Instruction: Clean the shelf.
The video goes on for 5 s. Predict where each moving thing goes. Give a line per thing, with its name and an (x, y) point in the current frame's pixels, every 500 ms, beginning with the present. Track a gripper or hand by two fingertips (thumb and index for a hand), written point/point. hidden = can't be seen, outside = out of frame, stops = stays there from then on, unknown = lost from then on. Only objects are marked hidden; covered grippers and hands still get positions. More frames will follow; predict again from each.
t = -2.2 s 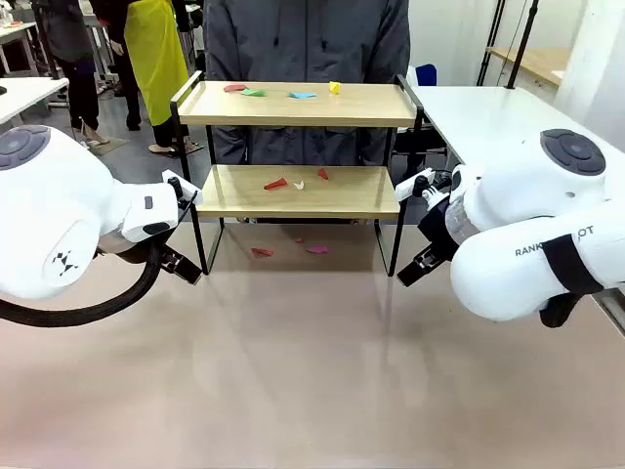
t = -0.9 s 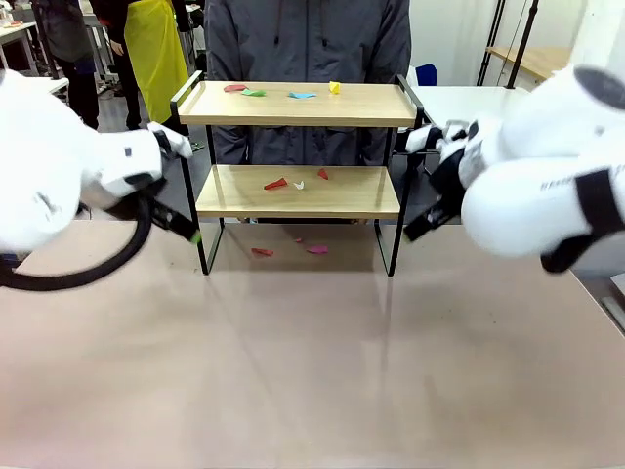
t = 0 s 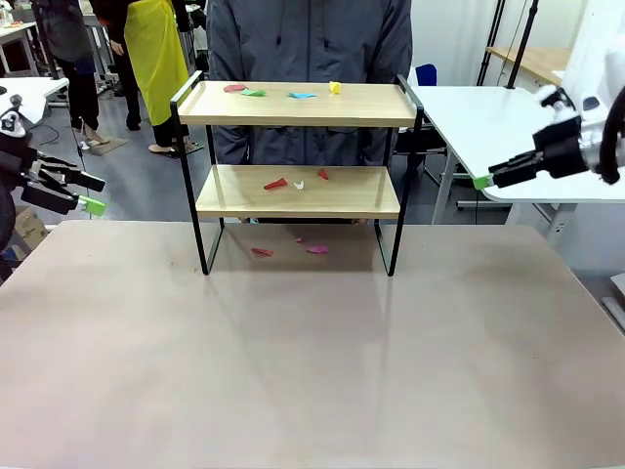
turquoise microfiber duster: hidden hidden hidden hidden hidden hidden hidden (237, 152) (201, 144) (168, 124) (169, 129)
hand on the left: outside outside outside outside outside outside outside (228, 167)/(220, 174) (189, 144)/(179, 151) (154, 123)/(142, 131) (153, 128)/(141, 136)
robot's left gripper: (105, 214)/(105, 191) (104, 216)/(104, 193) (78, 192)/(80, 172) (73, 176)/(77, 153) (70, 181)/(77, 158) stops
robot's right gripper: (490, 177)/(476, 186) (486, 173)/(472, 183) (526, 144)/(519, 155) (559, 134)/(555, 152) (561, 145)/(558, 161) stops

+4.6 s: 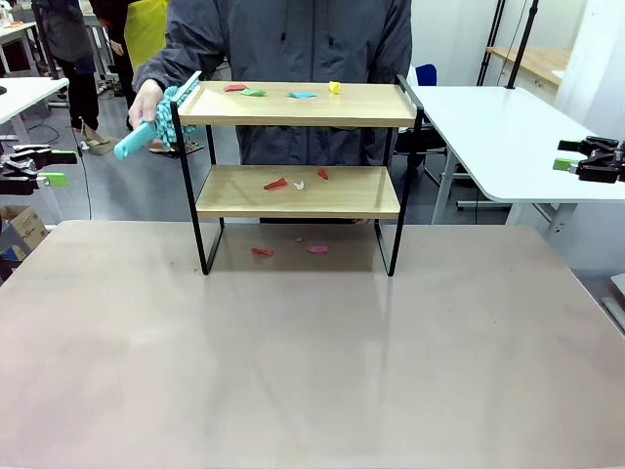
turquoise microfiber duster: (163, 120) (170, 131) (167, 129) (164, 127) (161, 127) (160, 126) (158, 126) stops
hand on the left: (148, 120)/(136, 128) (154, 130)/(143, 138) (152, 131)/(140, 139) (148, 131)/(137, 140) (146, 132)/(134, 141) (144, 131)/(132, 140) (142, 131)/(131, 140) (142, 130)/(130, 139) stops
robot's left gripper: (68, 182)/(77, 160) (68, 182)/(77, 160) (68, 182)/(77, 160) (57, 146)/(58, 132) (61, 82)/(47, 86) (107, 98)/(72, 96) (115, 110)/(79, 106) (128, 121)/(84, 116) (144, 147)/(100, 142) (145, 158)/(118, 156) (140, 161)/(124, 160)

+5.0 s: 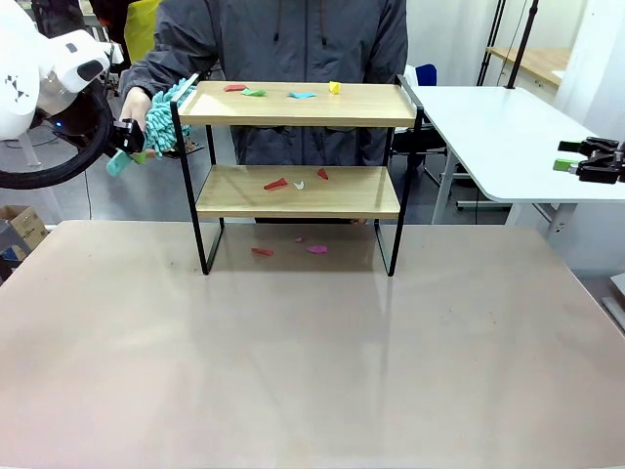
turquoise microfiber duster: (154, 125) (149, 124) (146, 125) (146, 126) (140, 133) (96, 175) (80, 229) (90, 262) stops
hand on the left: (139, 131)/(126, 138) (128, 128)/(117, 135) (151, 150)/(139, 156) (193, 184)/(180, 190) outside outside outside outside (264, 164)/(254, 172) (277, 160)/(268, 171) (290, 159)/(280, 174)
robot's left gripper: (140, 161)/(124, 160) (130, 161)/(124, 161) (126, 161)/(120, 161) (127, 162)/(121, 162) (126, 163)/(120, 163) (23, 192)/(16, 190) outside outside stops

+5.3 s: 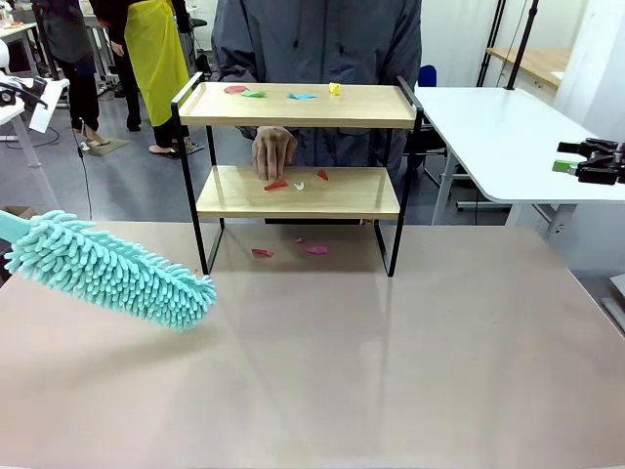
turquoise microfiber duster: (93, 266) (93, 266) (94, 265) (117, 251) (171, 212) (221, 185) (264, 188) (308, 191) (342, 183) (362, 183) (369, 189)
robot's left gripper: outside outside outside outside (49, 217)/(47, 213) (188, 194)/(180, 192) (189, 197)/(181, 195) (265, 217)/(256, 216) (326, 220)/(317, 220) (355, 225)/(347, 225) (371, 232)/(363, 232)

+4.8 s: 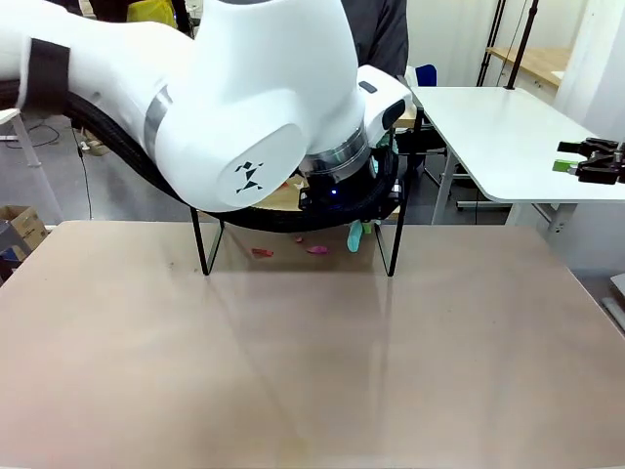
turquoise microfiber duster: (369, 185) (369, 194) (347, 197) (306, 196) (241, 197) (208, 194) (208, 193) (236, 180) (252, 199) (224, 234) (172, 274)
long red paper scrap: (275, 184) hidden hidden (275, 184) hidden (193, 252) stops
white paper scrap: (299, 185) hidden hidden hidden hidden (204, 257) stops
robot's left gripper: (368, 227)/(360, 227) (376, 247)/(368, 248) (368, 248)/(360, 249) (313, 244)/(305, 245) (235, 250)/(227, 249) (190, 243)/(181, 242) (195, 244)/(186, 243) (219, 218)/(211, 218) (209, 238)/(203, 238) (132, 255)/(128, 254) outside

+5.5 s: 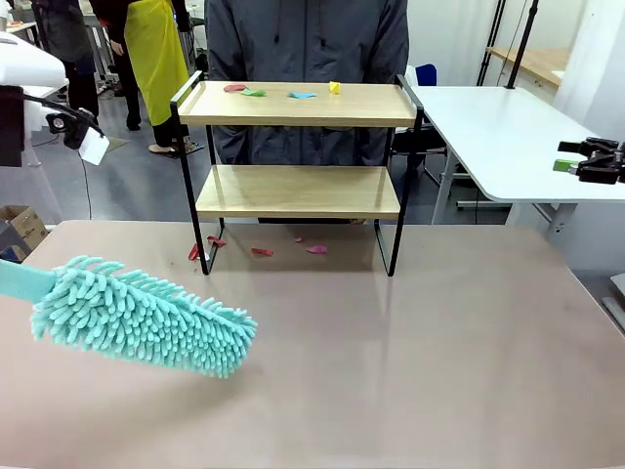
turquoise microfiber duster: (119, 314) (122, 313) (124, 313) (124, 313) (124, 313) (124, 313) (126, 313) (199, 270) (297, 139) (344, 86) (377, 56)
hand on the right: outside outside (345, 166)/(351, 173) (316, 74)/(311, 73) (306, 74)/(298, 78) (306, 80)/(298, 86) (306, 80)/(298, 86) (306, 80)/(298, 86) (319, 59)/(320, 68) outside outside
robot's left gripper: outside outside outside outside outside outside outside (60, 281)/(60, 278) (215, 152)/(210, 154) (323, 74)/(312, 77) (350, 79)/(340, 81)

